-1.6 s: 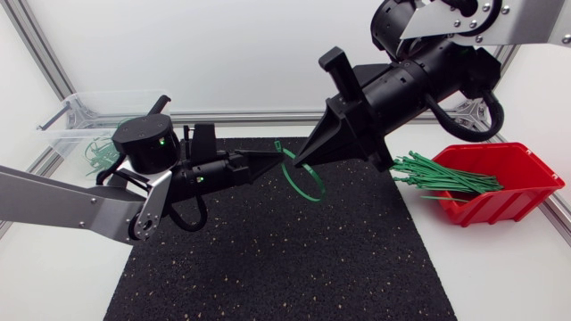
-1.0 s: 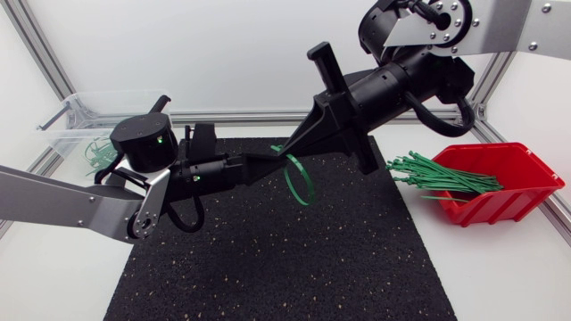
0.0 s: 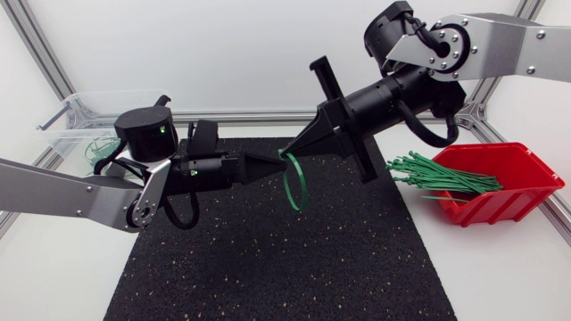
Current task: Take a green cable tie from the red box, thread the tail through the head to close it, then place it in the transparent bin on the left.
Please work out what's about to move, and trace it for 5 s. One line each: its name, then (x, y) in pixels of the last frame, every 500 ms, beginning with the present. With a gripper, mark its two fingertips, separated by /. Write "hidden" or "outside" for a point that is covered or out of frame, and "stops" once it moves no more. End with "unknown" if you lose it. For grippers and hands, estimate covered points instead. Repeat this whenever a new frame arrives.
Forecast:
green cable tie: (294, 180) (306, 161) (318, 142) (338, 135) (339, 142) (329, 148) (323, 147) (319, 149) (317, 149) (315, 149) (307, 151)
robot's left gripper: (288, 167)/(288, 167) (293, 142)/(293, 142) (304, 130)/(304, 130) (319, 120)/(319, 120) (318, 115)/(318, 115) (314, 107)/(314, 107) (304, 115)/(304, 115) (303, 120)/(303, 120) (301, 123)/(301, 123) (304, 126)/(304, 126) (303, 127)/(303, 127)
robot's right gripper: (277, 156)/(277, 156) (283, 123)/(283, 123) (294, 102)/(294, 103) (317, 84)/(317, 84) (304, 107)/(304, 108) (287, 105)/(287, 105) (288, 96)/(288, 96) (281, 99)/(281, 99) (282, 94)/(282, 94) (277, 94)/(277, 94) (276, 101)/(276, 101)

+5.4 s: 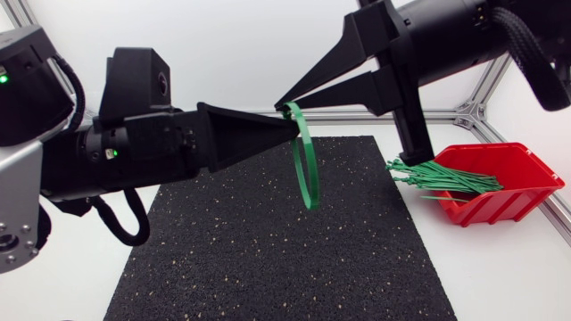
green cable tie: (302, 154) (299, 163) (296, 171) (294, 179) (294, 189) (295, 198) (296, 203) (288, 206) (288, 207) (289, 210) (286, 212)
robot's left gripper: (301, 131)/(302, 131) (301, 134)/(301, 134) (293, 134)/(293, 134) (298, 151)/(298, 151) (299, 163)/(299, 163) (299, 168)/(299, 168) (296, 174)/(296, 174) (296, 175)/(296, 176) stops
robot's right gripper: (271, 110)/(271, 110) (271, 97)/(280, 121) (295, 88)/(304, 117) (290, 120)/(301, 144) (272, 120)/(285, 145) (279, 137)/(283, 144) (275, 131)/(281, 142) (277, 123)/(285, 137) (275, 138)/(280, 146) (281, 143)/(282, 144) (275, 142)/(282, 153)

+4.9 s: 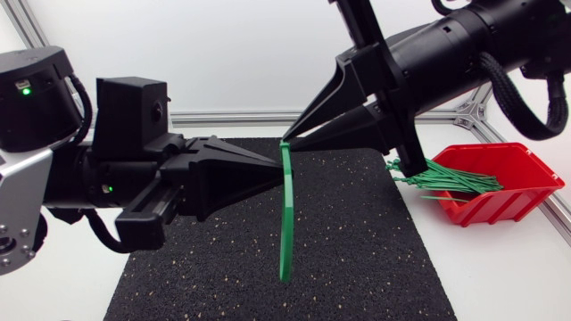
green cable tie: (286, 211) (285, 213) (287, 212) (286, 214) (285, 215) (283, 201) (252, 163) (178, 103) (107, 69) (130, 135) (130, 136)
robot's left gripper: (294, 178)/(294, 178) (294, 178)/(294, 178) (294, 183)/(294, 183) (291, 188)/(291, 188) (290, 193)/(290, 193) (289, 184)/(289, 184) (252, 147)/(252, 147) (166, 94)/(167, 94) (92, 59)/(107, 61) (66, 54)/(109, 60) (29, 28)/(83, 35)
robot's right gripper: (277, 140)/(284, 151) (270, 147)/(278, 158) (271, 154)/(272, 155) (269, 159)/(269, 159) (267, 166)/(267, 166) (274, 151)/(294, 166) (310, 149)/(350, 157) (341, 145)/(390, 139) (378, 105)/(432, 96) (413, 78)/(475, 68) (474, 42)/(543, 35)

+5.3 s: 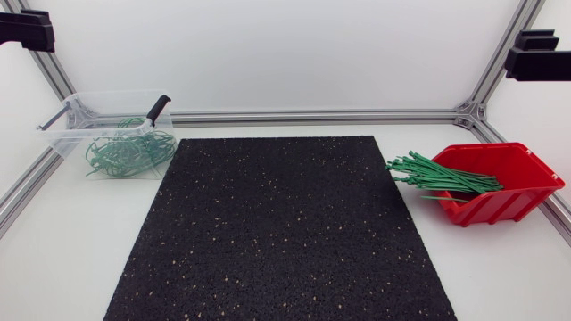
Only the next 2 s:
robot's left gripper: outside/(53, 26) outside/(56, 72) outside/(63, 113) (13, 152)/(76, 152) (51, 190)/(106, 191)
robot's right gripper: (512, 36)/outside (551, 71)/outside (517, 129)/outside (467, 175)/(523, 175) (448, 194)/(494, 193)

